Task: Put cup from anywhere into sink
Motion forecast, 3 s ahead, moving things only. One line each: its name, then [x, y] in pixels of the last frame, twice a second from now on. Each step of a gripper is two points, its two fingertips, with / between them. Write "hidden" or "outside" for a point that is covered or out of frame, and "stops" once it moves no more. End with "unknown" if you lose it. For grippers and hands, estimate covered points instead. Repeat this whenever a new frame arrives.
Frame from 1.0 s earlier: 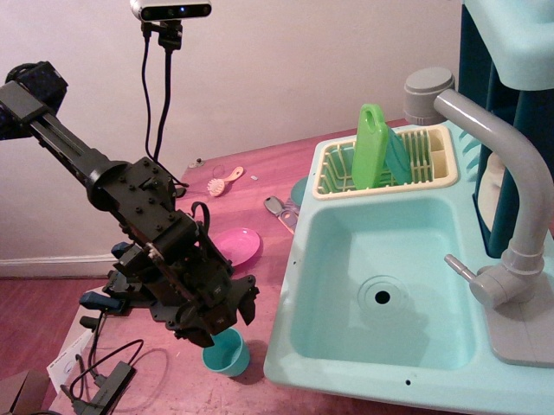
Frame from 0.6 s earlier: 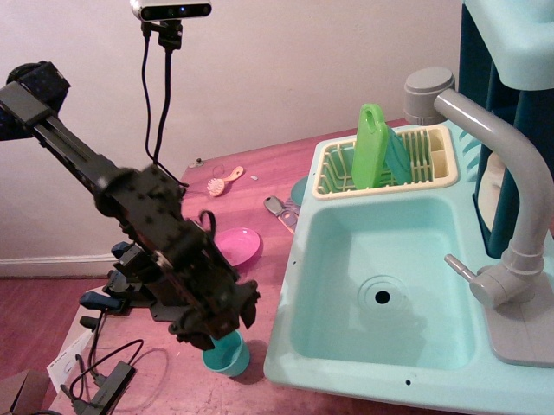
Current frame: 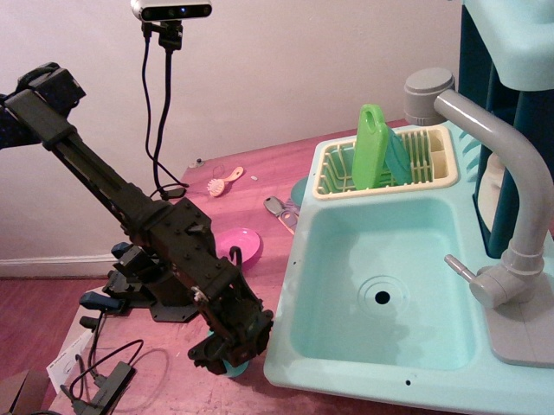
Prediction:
teal cup: [226, 353] [216, 359] [219, 353] [221, 342] [195, 287] [252, 271] [302, 312]
black robot gripper: [222, 373]/[259, 353] [225, 364]/[259, 348] [231, 359]/[254, 348] [235, 348]/[257, 338] [212, 288]/[239, 278] [271, 274]/[298, 259] [317, 316]/[341, 303]

